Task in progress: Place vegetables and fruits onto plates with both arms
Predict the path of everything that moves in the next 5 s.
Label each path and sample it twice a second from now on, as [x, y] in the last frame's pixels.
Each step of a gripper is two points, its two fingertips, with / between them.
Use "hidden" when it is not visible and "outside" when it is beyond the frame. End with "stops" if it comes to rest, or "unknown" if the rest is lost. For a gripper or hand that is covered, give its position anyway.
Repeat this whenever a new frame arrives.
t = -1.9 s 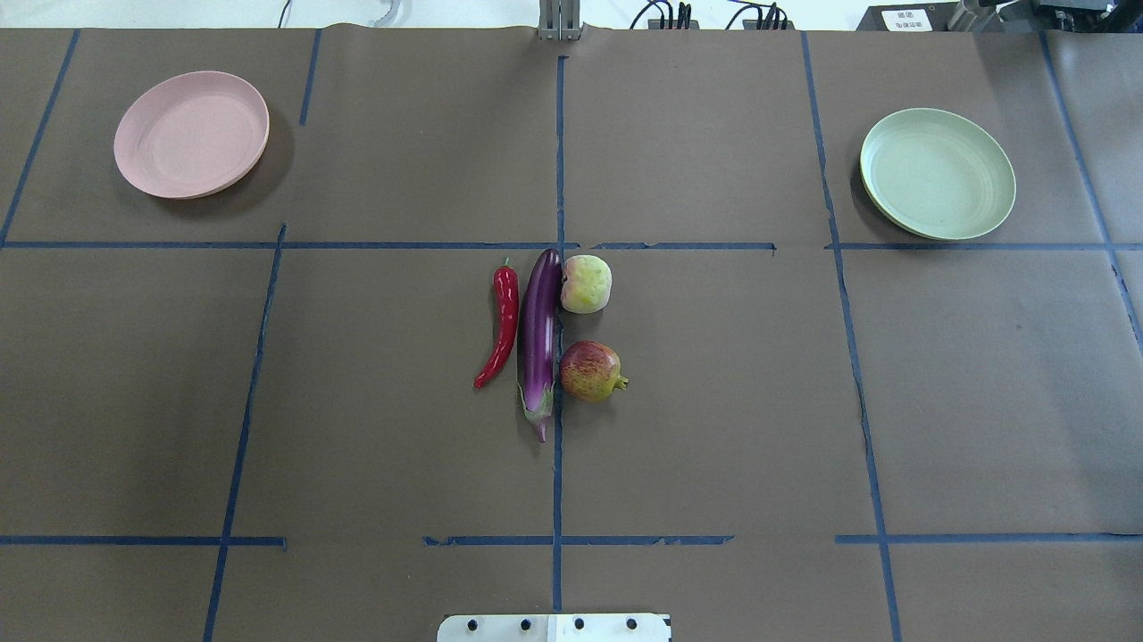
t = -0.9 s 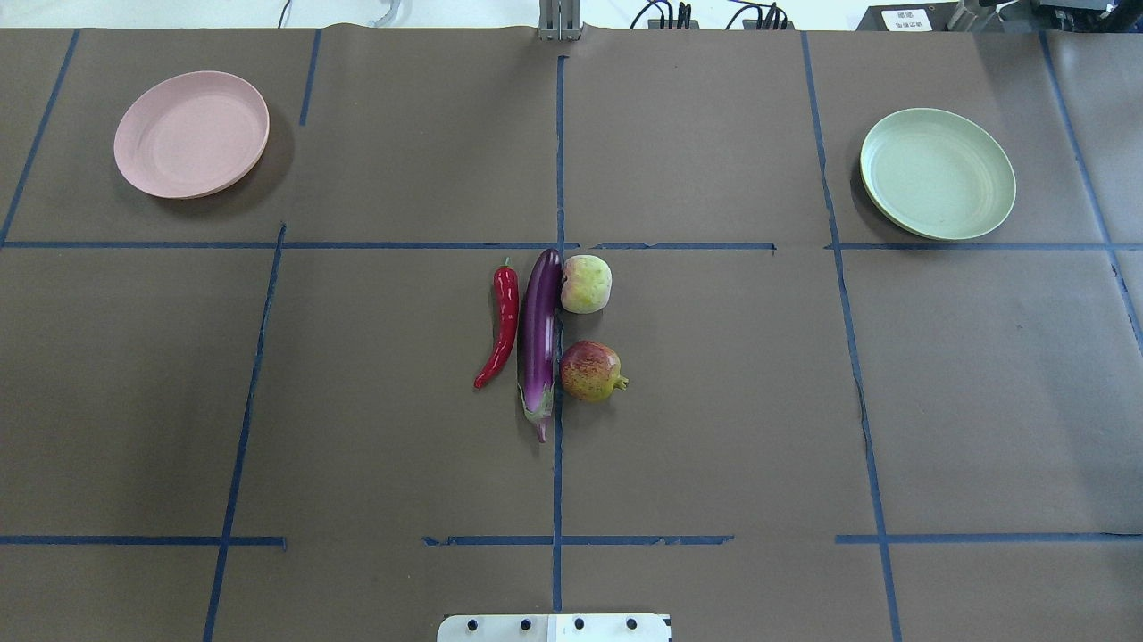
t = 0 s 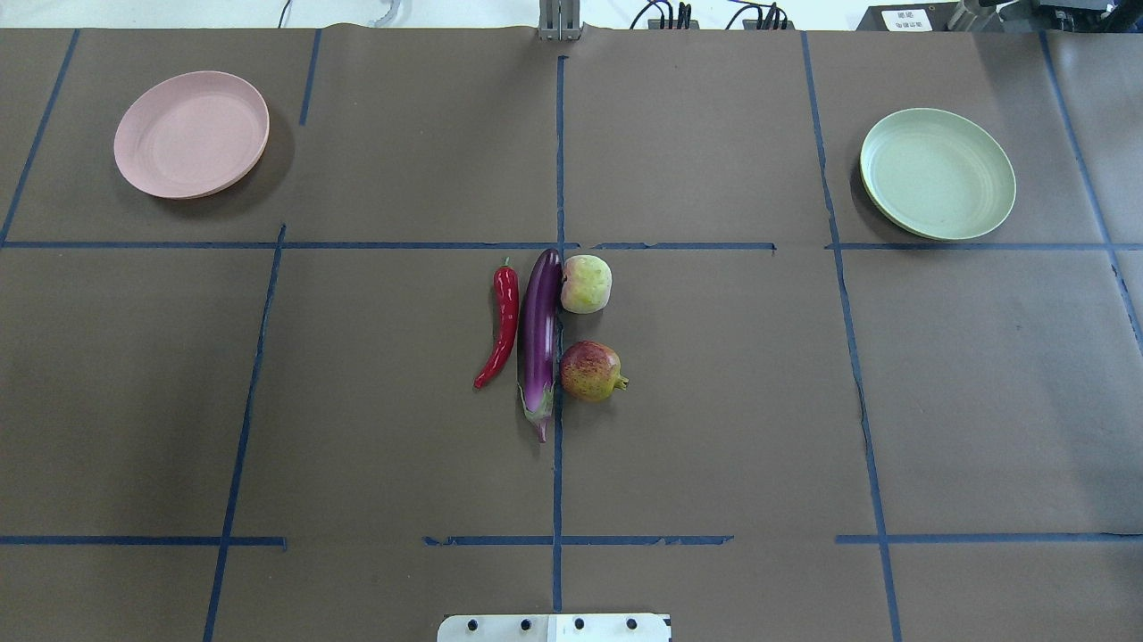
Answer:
red pomegranate: [591, 371] [591, 371] [591, 371] [591, 371] [591, 371] [591, 371] [591, 371] [620, 356] [719, 317] [845, 260] [959, 204]
robot's left gripper: outside outside outside outside outside outside outside outside outside [68, 224]/[121, 240] [277, 250]/[329, 263]
robot's right gripper: outside [1068, 294]/[1132, 302] [804, 281]/[866, 305] [616, 308]/[681, 337] [565, 324]/[629, 350] [558, 349]/[621, 373] [558, 352]/[620, 376] [578, 348]/[632, 368] [680, 304]/[735, 326] [810, 253]/[870, 257] [927, 207]/[984, 187]

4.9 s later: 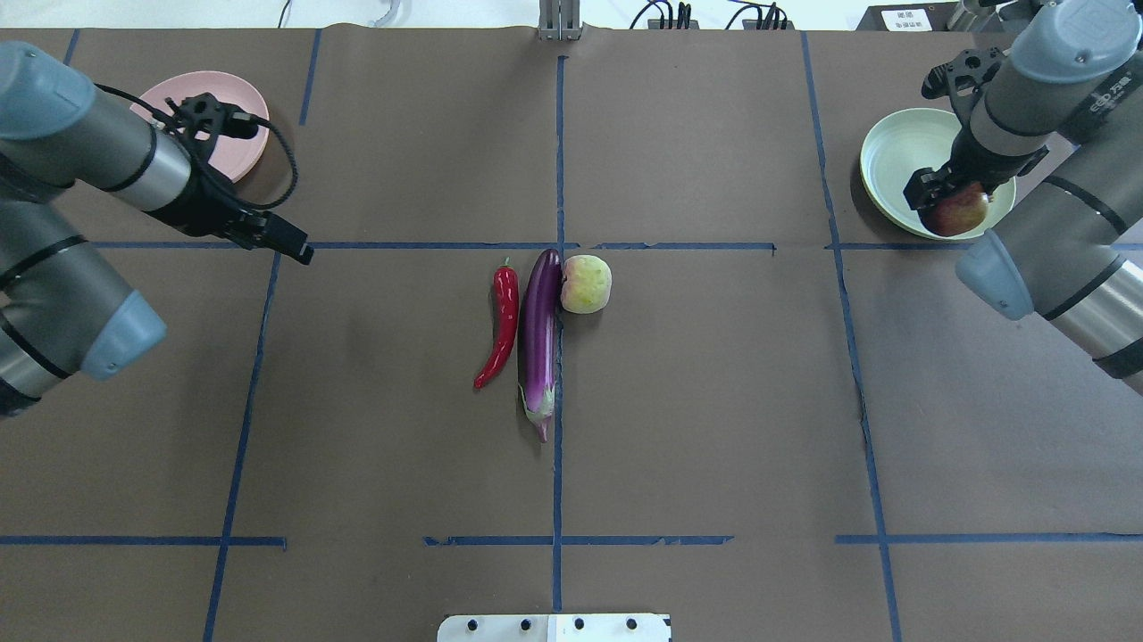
red pomegranate: [955, 207] [986, 181] [996, 161] [981, 153] [966, 149] [967, 144] [968, 141] hidden [968, 141] stops
purple eggplant: [539, 341] [539, 341] [539, 341] [539, 341] [536, 329] [521, 272] [425, 186] [265, 96] [201, 90] [181, 99] [164, 107]
robot's left gripper: [261, 246]/[313, 259] [400, 287]/[461, 292] [468, 328]/[534, 333] [505, 363]/[570, 371] [515, 365]/[571, 372] [524, 327]/[546, 329] [411, 196]/[432, 193] [241, 127]/[262, 127] [147, 121]/[168, 124] [130, 108]/[175, 114] [124, 98]/[192, 106]
robot's right gripper: [918, 210]/[975, 192] [956, 176]/[1007, 153] [963, 164]/[1014, 143] [953, 161]/[1013, 137] [942, 161]/[1000, 138] [895, 149]/[955, 135] [778, 167]/[840, 177] [684, 215]/[746, 237] [618, 230]/[679, 262] [577, 230]/[636, 260] [560, 265]/[619, 289]

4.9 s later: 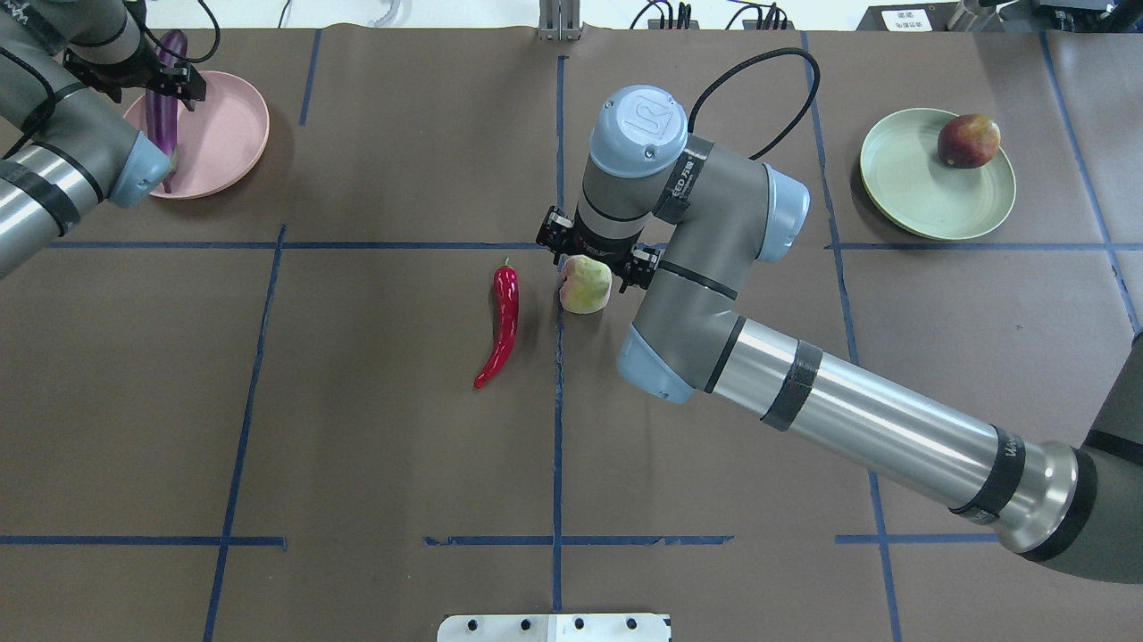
red pomegranate: [968, 141] [968, 141] [968, 141] hidden hidden hidden hidden [981, 157] stops
pale green-pink peach: [586, 284] [588, 282] [603, 266] [735, 189] [875, 150] [951, 155] [958, 181] [964, 207] stops
red chili pepper: [502, 325] [502, 325] [502, 325] [502, 325] [502, 325] [502, 325] [499, 323] [496, 320] [413, 197] [280, 131] [191, 100]
robot's left gripper: [123, 99]/[191, 107] [138, 89]/[206, 95] [235, 114]/[299, 112] [364, 181]/[427, 181] [443, 240]/[507, 247] [479, 291]/[541, 305] [485, 313]/[540, 327] [495, 311]/[511, 315] [420, 195]/[437, 195] [256, 109]/[275, 108] [186, 109]/[205, 110]
robot's right gripper: [561, 261]/[620, 286] [558, 282]/[616, 303] [583, 265]/[627, 281] [693, 190]/[739, 202] [847, 154]/[894, 153] [918, 159]/[968, 154] [920, 157]/[987, 150] [915, 155]/[982, 150] [930, 163]/[995, 166] [951, 180]/[1016, 186] [958, 187]/[1024, 194]

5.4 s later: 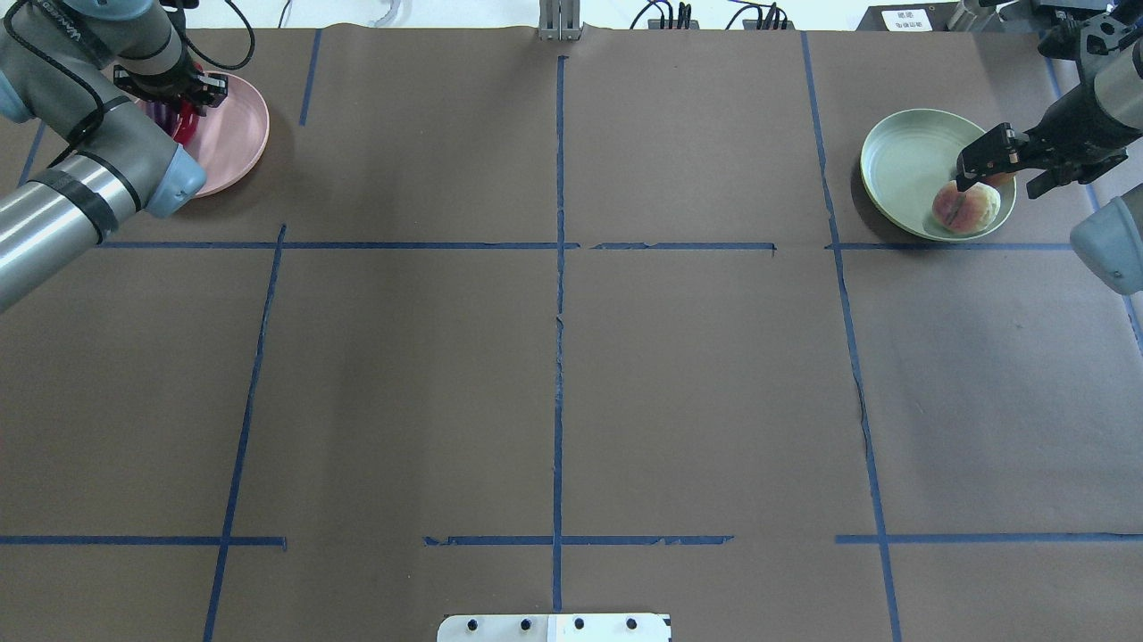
red chili pepper: [184, 105] [220, 116] stops
robot's left gripper: [178, 104]/[219, 109] [167, 109]/[226, 113] [68, 104]/[130, 116] outside outside outside outside outside outside outside outside
robot's right gripper: [961, 189]/[1027, 195] [1017, 196]/[1086, 205] [1109, 191]/outside outside outside outside outside outside outside stops

